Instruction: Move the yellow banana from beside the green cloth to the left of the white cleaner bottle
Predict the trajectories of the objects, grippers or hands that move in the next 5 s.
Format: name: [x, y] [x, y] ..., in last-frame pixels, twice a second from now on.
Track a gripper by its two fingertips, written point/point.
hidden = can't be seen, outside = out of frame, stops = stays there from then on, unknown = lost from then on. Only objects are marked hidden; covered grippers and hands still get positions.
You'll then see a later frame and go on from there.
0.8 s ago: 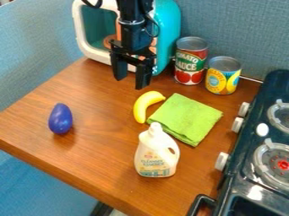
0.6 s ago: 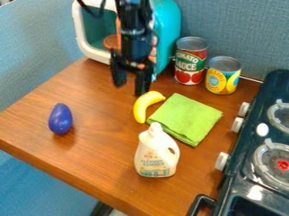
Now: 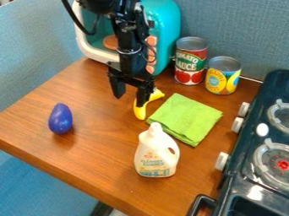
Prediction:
yellow banana: [145, 100] [145, 99] [145, 98] [144, 98] [134, 101] [121, 104] [106, 120] [91, 136] [85, 139] stops
purple eggplant: [61, 119] [61, 119] [61, 119] [61, 119] [61, 119] [61, 119] [61, 119] [59, 118] [54, 118] [51, 118] [51, 116]
black robot gripper: [120, 97]/[140, 106] [125, 99]/[146, 106] [127, 103]/[149, 110] [129, 105]/[148, 110] [120, 108]/[136, 113] [107, 111]/[123, 117] [91, 126]/[107, 133] [77, 140]/[92, 148] [71, 142]/[89, 151] [74, 135]/[95, 145] [81, 117]/[102, 127]

